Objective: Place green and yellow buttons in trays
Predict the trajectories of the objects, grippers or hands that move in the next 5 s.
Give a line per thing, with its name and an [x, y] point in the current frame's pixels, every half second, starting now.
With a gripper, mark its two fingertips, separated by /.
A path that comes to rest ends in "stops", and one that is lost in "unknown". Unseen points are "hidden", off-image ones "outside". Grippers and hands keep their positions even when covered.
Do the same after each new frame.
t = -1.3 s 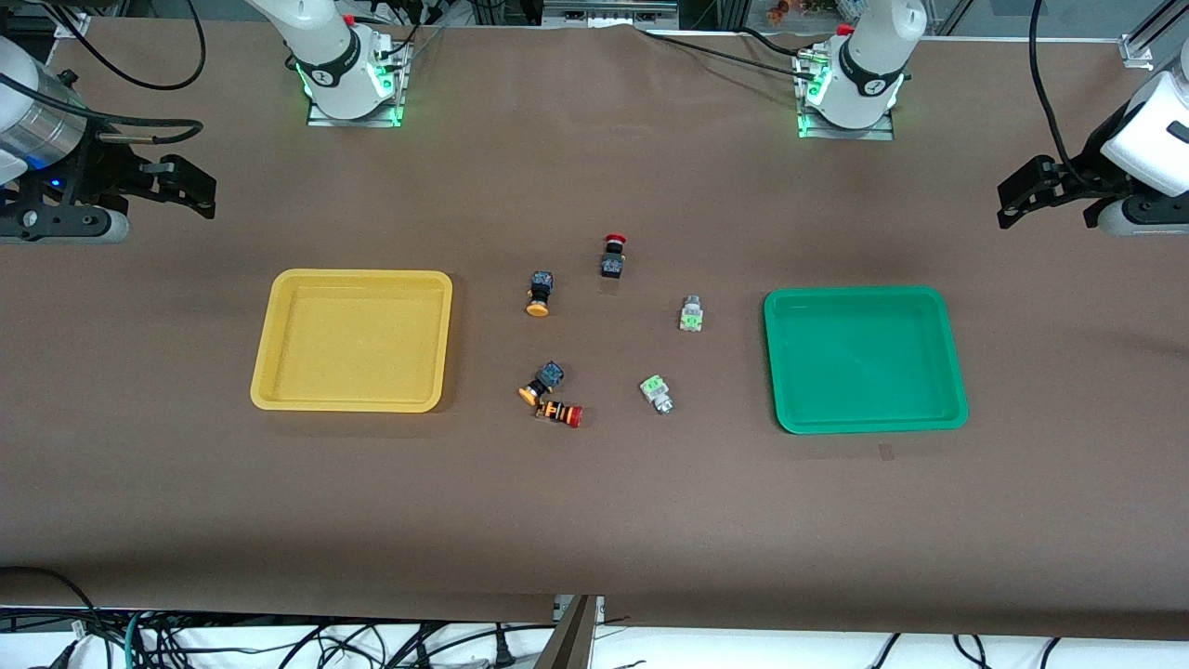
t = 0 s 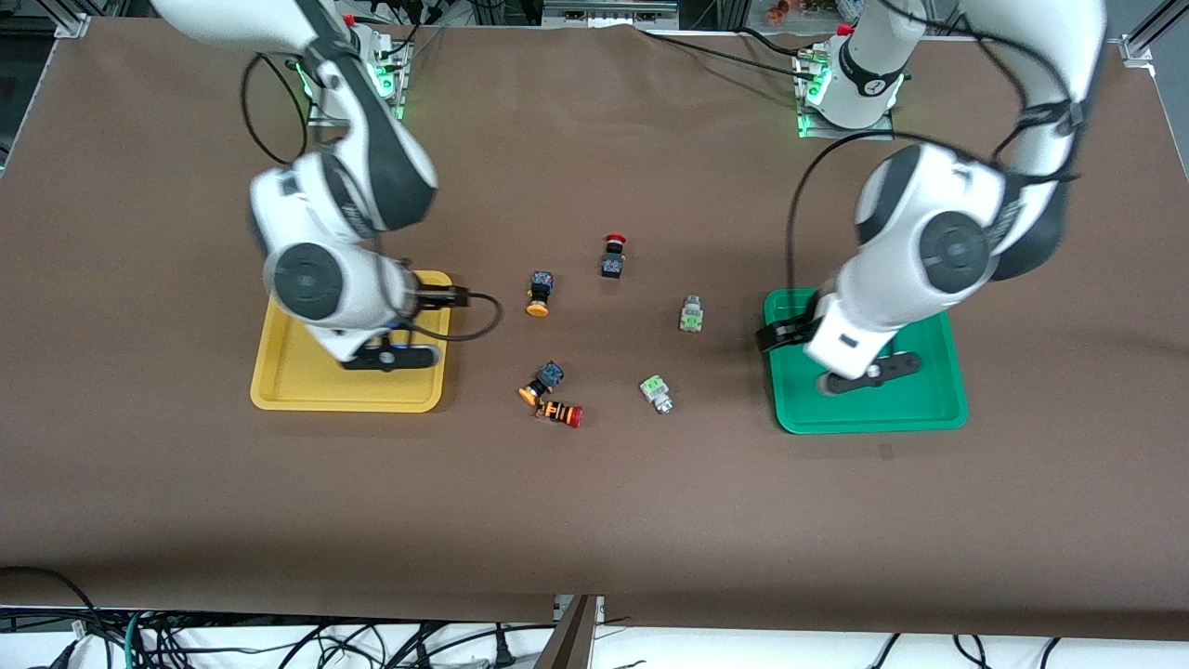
yellow-capped push button: [539, 294] hidden hidden hidden [399, 325] hidden hidden [316, 327] stops
robot's left gripper: [764, 345]/[818, 331] [689, 319]/[740, 315] [677, 311]/[724, 317] [678, 319]/[711, 323] [713, 315]/[735, 317] [832, 348]/[853, 353] [794, 361]/[846, 368] [714, 384]/[759, 363] [651, 398]/[686, 364] [643, 395]/[669, 376] [676, 387]/[695, 375]
robot's right gripper: [402, 302]/[458, 302] [502, 293]/[551, 299] [517, 292]/[563, 297] [531, 295]/[550, 297] [384, 333]/[405, 332] [300, 330]/[320, 330] [333, 346]/[382, 351] [465, 355]/[508, 378] [509, 351]/[549, 375] [517, 354]/[557, 376] [529, 356]/[567, 377]

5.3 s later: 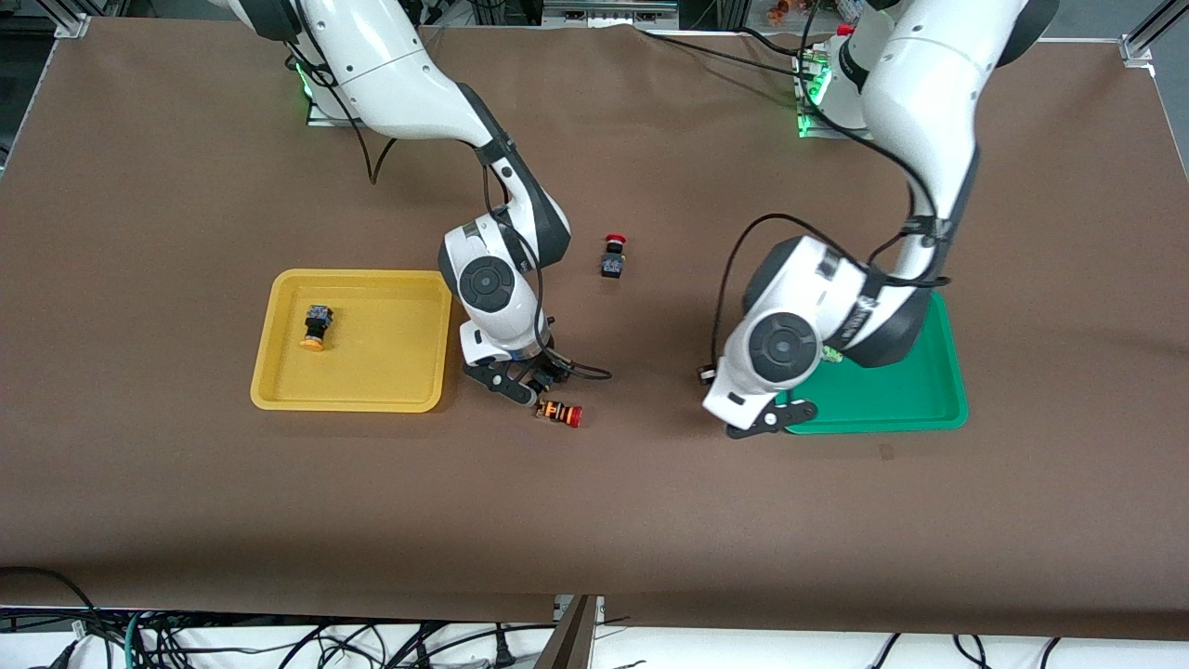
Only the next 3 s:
yellow-capped push button: [541, 381] [518, 379] hidden [394, 325] stops
robot's left gripper: [725, 373]/[749, 366] [821, 379]/[844, 382] [802, 381]/[844, 387] [891, 354]/[960, 359] [978, 245]/[1056, 250] [1013, 211]/[1093, 213] [1012, 218]/[1092, 220]
robot's right gripper: [534, 365]/[559, 378] [496, 363]/[516, 370] [405, 329]/[427, 333] [361, 321]/[399, 324] [249, 303]/[313, 299] [123, 234]/[201, 229] [126, 199]/[203, 199]

